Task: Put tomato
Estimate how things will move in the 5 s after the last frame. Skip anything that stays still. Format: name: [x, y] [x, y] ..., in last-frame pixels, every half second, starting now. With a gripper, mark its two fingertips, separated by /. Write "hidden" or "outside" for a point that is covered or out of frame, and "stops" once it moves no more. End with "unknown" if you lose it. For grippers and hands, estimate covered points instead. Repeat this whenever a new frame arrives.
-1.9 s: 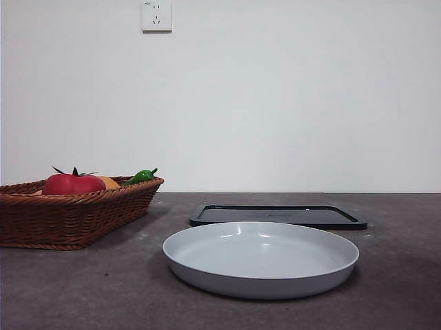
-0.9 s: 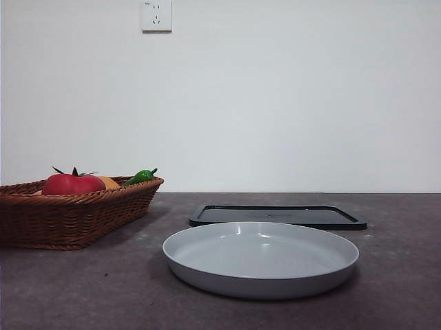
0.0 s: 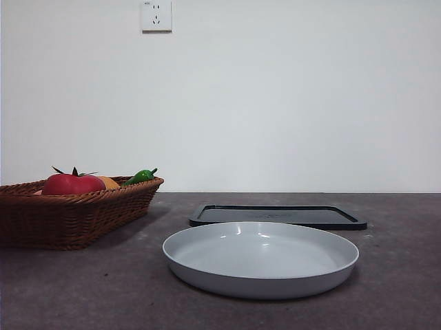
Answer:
red tomato: [74, 200] [74, 200] [74, 200] [74, 200] [74, 200] [74, 200] [74, 200] [74, 200] [75, 199] [99, 127] [165, 88]
left gripper: outside outside outside [0, 58]/[47, 41] [22, 117]/[78, 102] [41, 160]/[93, 153] [50, 183]/[101, 178] [55, 200]/[105, 196] [60, 199]/[103, 196] [80, 126]/[123, 119] [148, 94]/[189, 74]

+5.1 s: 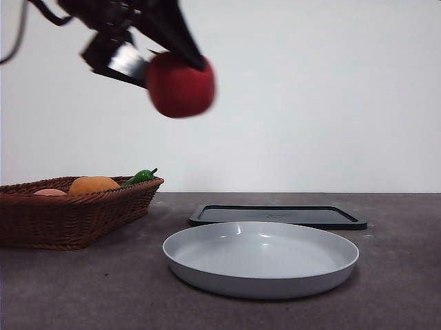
red tomato: [181, 84] [230, 156] [245, 215] [247, 225] stops
left gripper: [164, 91]/[205, 68] [214, 156]/[257, 142] [228, 210]/[273, 206] [229, 219]/[279, 216] [221, 211]/[281, 202] [210, 165]/[264, 145] [159, 101]/[210, 66] [84, 61]/[131, 11] [53, 45]/[95, 0] stops
right gripper: outside outside outside outside outside outside [393, 0]/[423, 13] [377, 0]/[408, 25] [345, 0]/[379, 53] [279, 46]/[319, 89] [229, 147]/[275, 162]

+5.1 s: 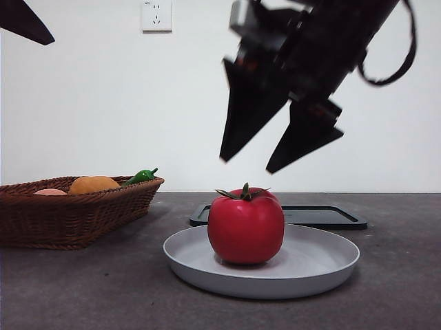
red tomato: [246, 226] [246, 226] [246, 226] [238, 184] [244, 162] [266, 183] [270, 194] stops
left gripper: [51, 43]/[93, 0] [53, 43]/[95, 0] [53, 43]/[95, 0] [53, 42]/[95, 0] [54, 42]/[95, 0] [54, 42]/[95, 0] [54, 42]/[95, 0] [54, 42]/[95, 0] [57, 40]/[98, 0] [58, 40]/[99, 0] [60, 34]/[100, 0]
right gripper: [223, 160]/[269, 172] [209, 190]/[260, 191] [209, 228]/[261, 218] [206, 195]/[255, 186] [216, 171]/[261, 167] [244, 190]/[281, 186] [248, 200]/[286, 196] [253, 170]/[297, 170] [294, 33]/[348, 52] outside outside

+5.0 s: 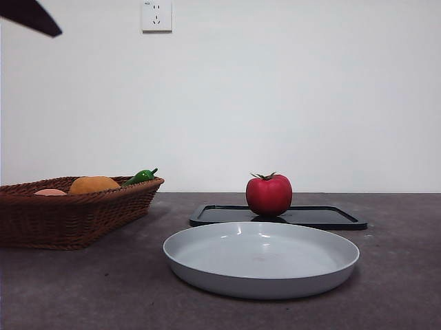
left gripper: [59, 35]/[100, 0] [68, 1]/[107, 0] [68, 1]/[107, 0] outside outside outside outside outside outside outside outside

